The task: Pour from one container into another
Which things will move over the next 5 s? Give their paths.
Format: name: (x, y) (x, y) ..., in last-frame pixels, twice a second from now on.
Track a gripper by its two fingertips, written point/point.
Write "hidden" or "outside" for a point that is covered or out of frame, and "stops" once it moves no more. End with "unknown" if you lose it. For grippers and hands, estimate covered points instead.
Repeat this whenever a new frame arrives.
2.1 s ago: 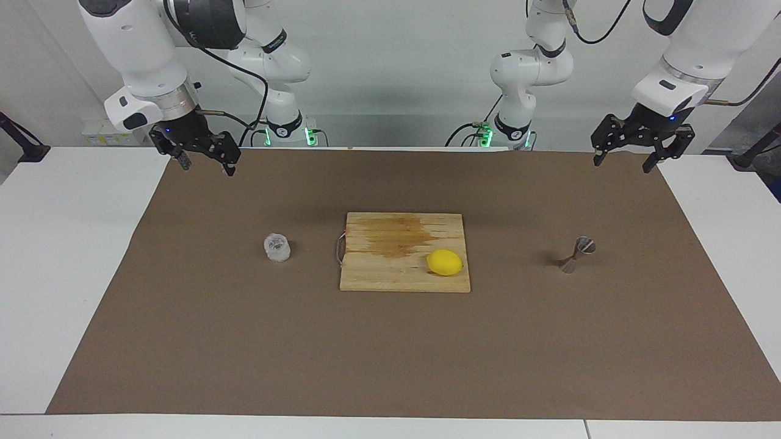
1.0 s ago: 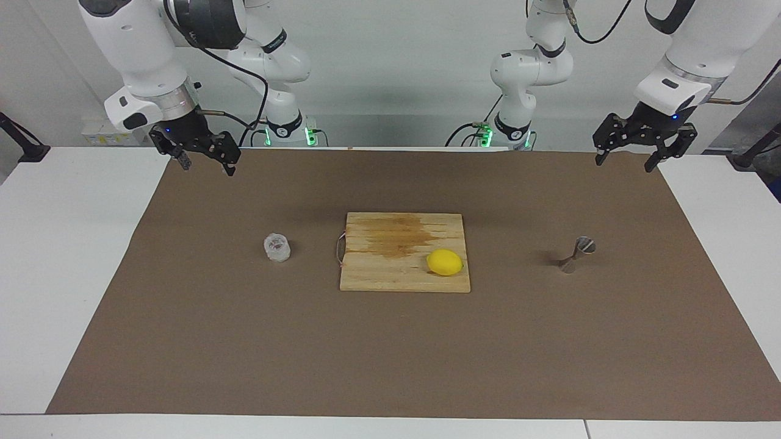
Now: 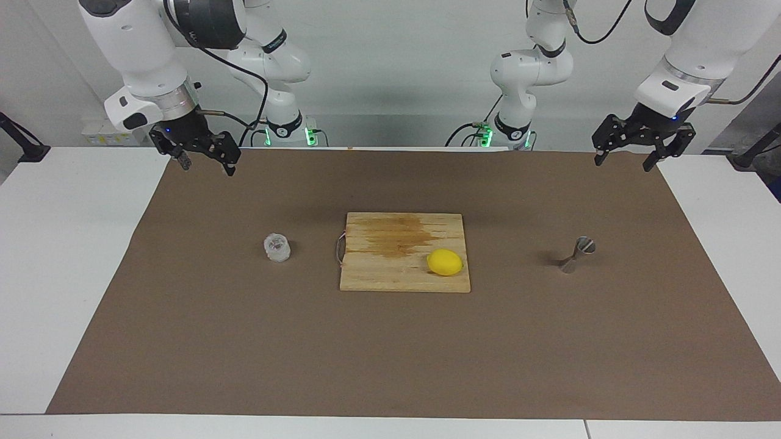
robot's left gripper: (600, 162)/(645, 167) (590, 183)/(629, 186) (611, 215)/(634, 208) (633, 238)/(637, 219) (612, 263)/(607, 236) (596, 275)/(589, 245) (587, 277)/(579, 247) (587, 273)/(579, 243) (588, 268)/(580, 239) stops

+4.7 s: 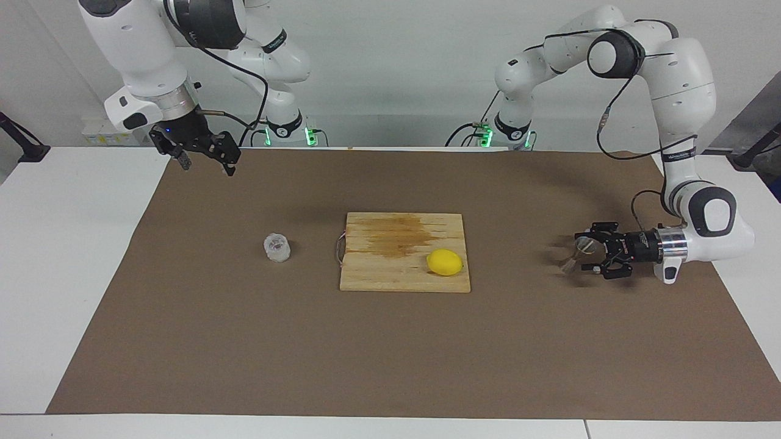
metal jigger: (577, 255) (577, 255) (577, 255) (577, 255) (576, 255) (576, 255) (575, 255) (568, 253) (547, 245) (502, 242) (450, 235)
robot's left gripper: (584, 267)/(577, 238) (584, 264)/(577, 237) (582, 262)/(576, 240) (581, 260)/(576, 242) (583, 260)/(578, 242) (580, 258)/(576, 245) (580, 258)/(576, 246) (573, 258)/(569, 244) (551, 249)/(548, 235) (485, 247)/(483, 232) (436, 236)/(432, 222)

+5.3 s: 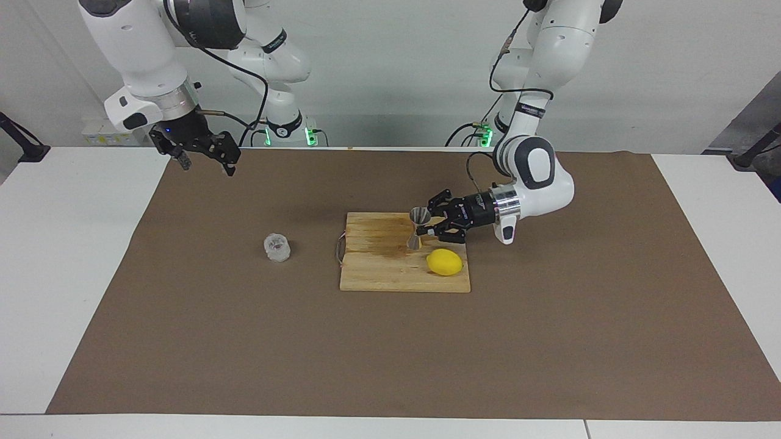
robot's left gripper: (418, 234)/(414, 221) (412, 235)/(407, 223) (405, 236)/(400, 225) (402, 236)/(398, 225) (402, 238)/(398, 227) (402, 239)/(398, 226) (411, 245)/(400, 219) (427, 248)/(414, 222) (464, 249)/(454, 224) (515, 246)/(509, 221) (561, 237)/(563, 215)
robot's right gripper: (190, 167)/(230, 172) (190, 167)/(230, 172) (190, 167)/(230, 172) (190, 167)/(230, 172) (190, 167)/(230, 172) (190, 167)/(230, 172) (190, 167)/(230, 172) (186, 166)/(227, 172) (189, 178)/(232, 175) (203, 206)/(241, 188) (219, 238)/(244, 210)

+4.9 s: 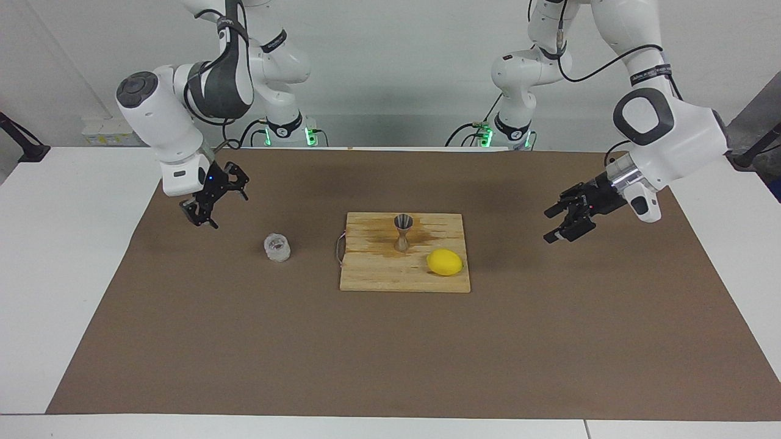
small clear glass: (277, 248) (277, 248) (277, 248) (277, 248) (277, 248) (279, 248) (279, 248) (279, 248) (280, 248) (283, 247) (299, 246)
robot's left gripper: (550, 239)/(550, 216) (590, 223)/(603, 207) (619, 199)/(653, 195) (587, 185)/(631, 186) (582, 171)/(625, 173) stops
robot's right gripper: (216, 226)/(244, 200) (234, 261)/(251, 232) (248, 266)/(263, 239) (257, 267)/(272, 240) (266, 265)/(279, 239) (273, 263)/(285, 236) (276, 263)/(288, 237) (278, 262)/(288, 240) (279, 262)/(287, 242) (281, 261)/(287, 246) (297, 261)/(305, 246)

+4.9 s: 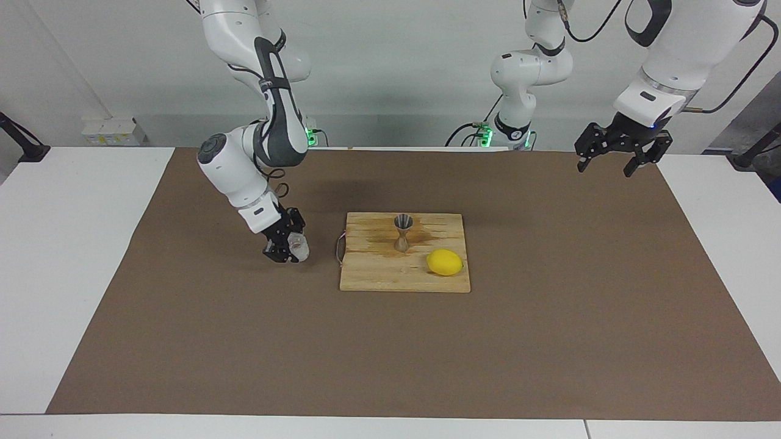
small clear glass: (297, 246) (317, 243) (328, 233) (333, 228) (342, 223) (352, 219) (369, 220) (381, 221) stops
robot's right gripper: (295, 261)/(302, 246) (324, 256)/(331, 240) (326, 248)/(333, 232) (335, 239)/(343, 223) (340, 236)/(347, 220) (349, 234)/(355, 219) (363, 233)/(370, 218) (373, 236)/(379, 221) (374, 230)/(378, 216) (375, 229)/(377, 215) (379, 227)/(382, 214)

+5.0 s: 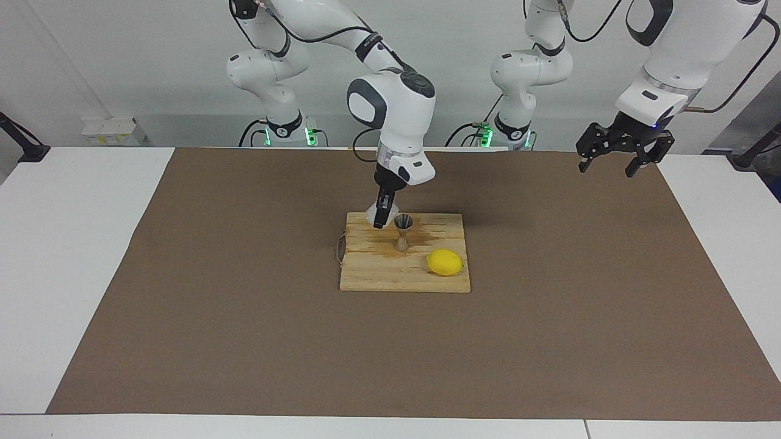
robot's right gripper: (379, 227)/(381, 214) (381, 228)/(383, 216) (381, 229)/(382, 218) (381, 230)/(382, 219) (381, 228)/(380, 219) (382, 227)/(381, 218) (381, 227)/(380, 218) (376, 229)/(377, 220) (377, 226)/(380, 217) (370, 230)/(377, 219) (361, 227)/(369, 216)

